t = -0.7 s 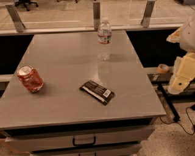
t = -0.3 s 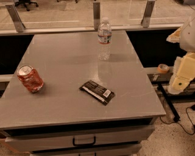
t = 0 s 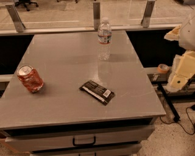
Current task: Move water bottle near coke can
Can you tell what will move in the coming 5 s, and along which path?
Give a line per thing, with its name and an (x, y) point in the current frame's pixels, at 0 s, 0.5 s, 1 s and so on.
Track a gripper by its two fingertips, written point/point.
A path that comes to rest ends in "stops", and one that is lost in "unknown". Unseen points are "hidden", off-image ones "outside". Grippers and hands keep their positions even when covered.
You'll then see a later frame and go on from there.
clear plastic water bottle: (105, 40) (105, 40) (105, 40) (105, 40) (105, 40) (105, 40) (105, 39) (104, 38) (100, 36) (93, 34) (77, 32)
robot gripper with yellow fingers: (171, 89)/(165, 37) (148, 69)/(154, 28) (127, 56)/(141, 27) (113, 48)/(133, 26) (108, 45)/(130, 26) (99, 46)/(121, 28) (96, 45)/(110, 33) (96, 43)/(102, 36) (93, 41)/(98, 35) (86, 41)/(91, 33) (71, 40)/(76, 31)

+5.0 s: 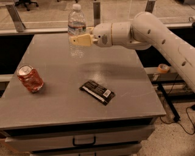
clear plastic water bottle: (77, 32) (71, 35) (58, 40) (47, 49) (44, 56) (46, 60) (45, 63) (41, 65) (41, 64) (44, 62) (43, 59)
red coke can: (30, 79) (30, 79) (30, 79) (29, 79) (27, 80) (27, 80) (26, 80) stops
robot gripper with yellow fingers: (71, 40)/(76, 31) (64, 43)/(70, 33) (51, 49)/(58, 39) (40, 58)/(47, 47) (37, 64)/(44, 53) (38, 68)/(46, 57) (37, 72)/(45, 59) (37, 78)/(46, 58) (41, 83)/(53, 54) (51, 83)/(64, 53) (64, 83)/(77, 53)

